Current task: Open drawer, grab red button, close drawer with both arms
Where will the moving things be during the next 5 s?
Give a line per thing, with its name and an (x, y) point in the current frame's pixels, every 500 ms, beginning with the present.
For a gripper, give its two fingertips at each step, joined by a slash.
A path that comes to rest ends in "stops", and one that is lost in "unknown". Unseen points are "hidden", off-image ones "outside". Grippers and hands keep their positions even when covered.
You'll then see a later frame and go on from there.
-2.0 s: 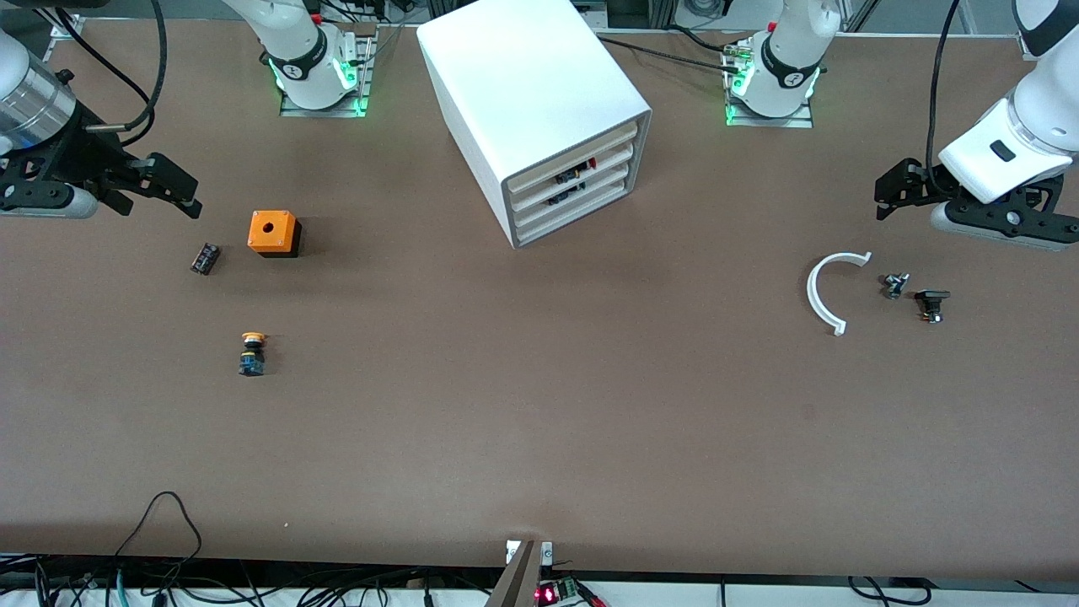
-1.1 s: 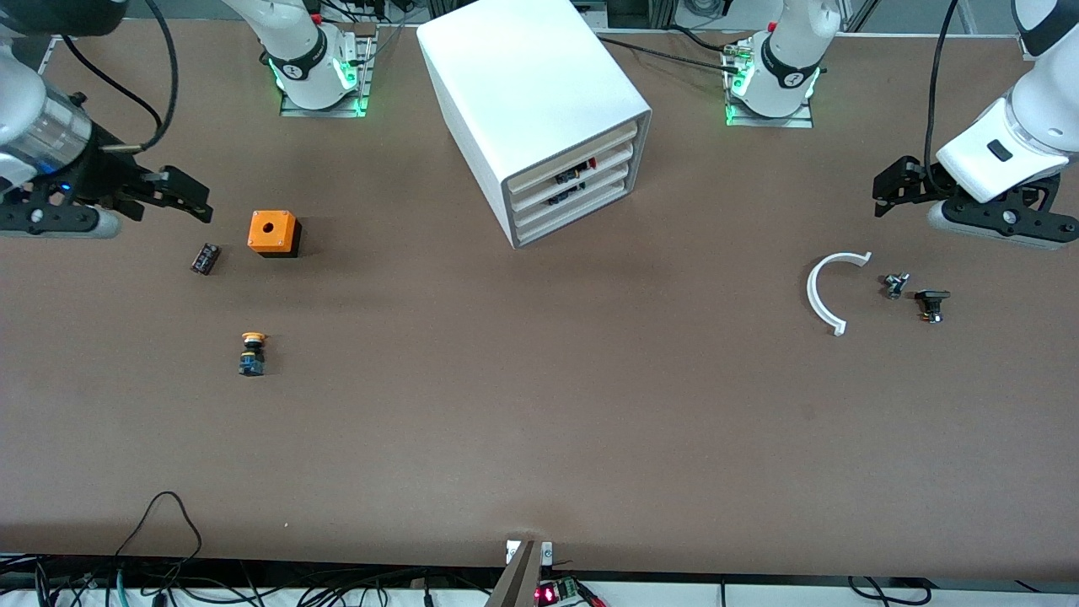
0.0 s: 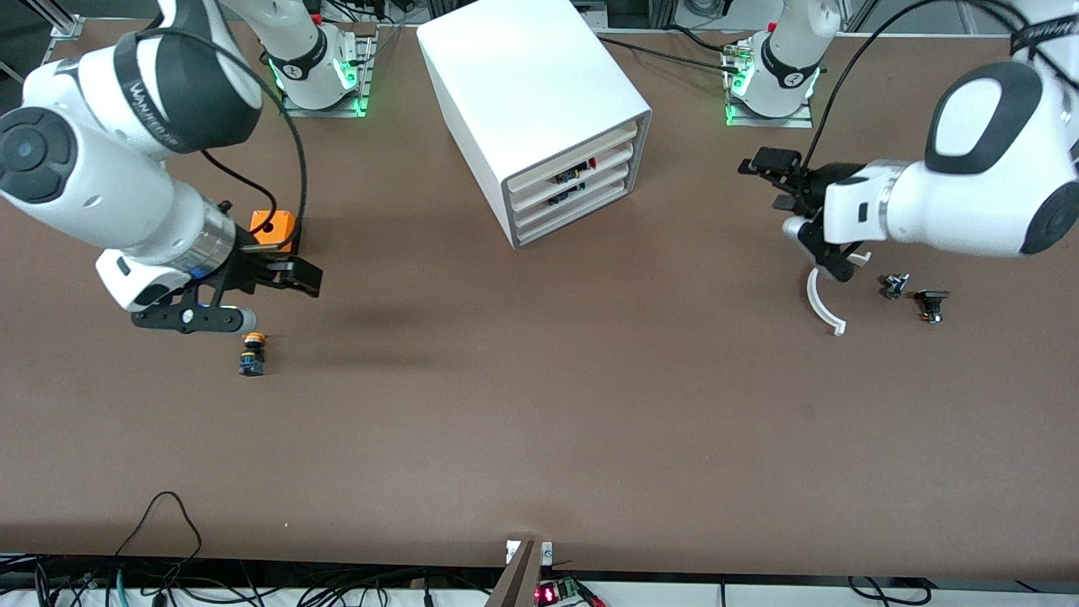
white drawer: (550, 142) (550, 142) (550, 142) (550, 142) (550, 142) (555, 149) (576, 180) (599, 212) stops
red push button: (575, 170) (575, 170) (575, 170) (575, 170) (575, 170) (579, 178) (601, 209) (624, 243) stops
robot's left gripper: (741, 168)/(772, 201) (687, 198)/(704, 229) (625, 183)/(637, 214) (610, 164)/(619, 191) (600, 156)/(606, 173) (602, 165)/(603, 169) (631, 206)/(632, 211) (652, 239)/(653, 243) (671, 240)/(678, 265) (737, 229)/(757, 262) (807, 220)/(848, 250)
robot's right gripper: (255, 288)/(314, 292) (312, 280)/(363, 300) (390, 261)/(429, 300) (441, 249)/(474, 291) (445, 246)/(479, 289) (476, 229)/(514, 268) (518, 212)/(558, 248) (559, 198)/(596, 232) (586, 204)/(623, 233) (593, 232)/(629, 260) (600, 241)/(634, 270)

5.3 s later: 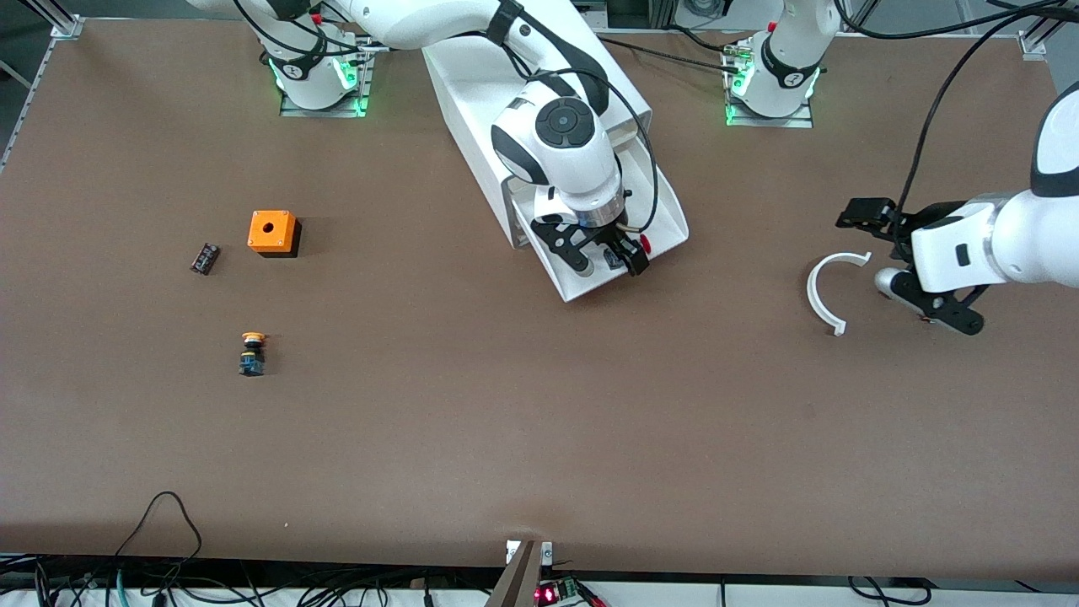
white drawer: (599, 212) (599, 212) (599, 212) (599, 212) (599, 212) (599, 212) (599, 212) (599, 212) (592, 203) (571, 172) (561, 157)
red push button: (624, 246) (625, 250) (625, 249) (599, 269) (517, 293) (430, 324) (340, 358) (299, 357) stops
robot's left gripper: (841, 221)/(890, 250) (866, 236)/(925, 264) (863, 242)/(923, 267) (852, 251)/(915, 256) (764, 294)/(821, 284) (680, 312)/(727, 291) (643, 309)/(688, 290) (636, 309)/(679, 289) (607, 280)/(650, 262) (577, 248)/(618, 228) (562, 225)/(602, 206)
robot's right gripper: (601, 243)/(634, 271) (613, 252)/(631, 268) (611, 251)/(625, 264) (583, 272)/(599, 287) (512, 297)/(533, 308) (404, 335)/(427, 338) (324, 371)/(345, 369) (288, 369)/(306, 365) (284, 366)/(302, 362) (269, 370)/(306, 362) (232, 370)/(280, 357)

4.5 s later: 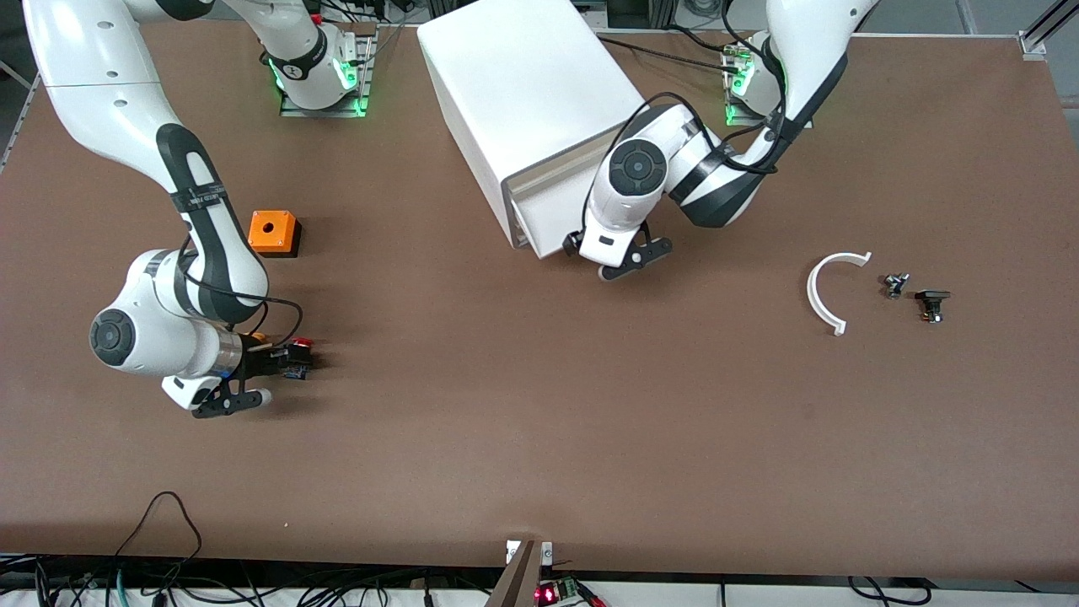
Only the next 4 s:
white drawer: (572, 172) (561, 157) (551, 143) stops
robot's left gripper: (578, 249)/(619, 229) (562, 225)/(603, 206) (553, 212)/(594, 194) (548, 205)/(589, 187) (555, 207)/(597, 189) (635, 240)/(687, 231) (735, 261)/(799, 264) (844, 244)/(912, 259) (880, 230)/(951, 244)
robot's right gripper: (270, 370)/(306, 362) (233, 371)/(281, 358) (191, 323)/(248, 316) (162, 274)/(224, 270) (146, 216)/(212, 213) (138, 196)/(204, 196) stops

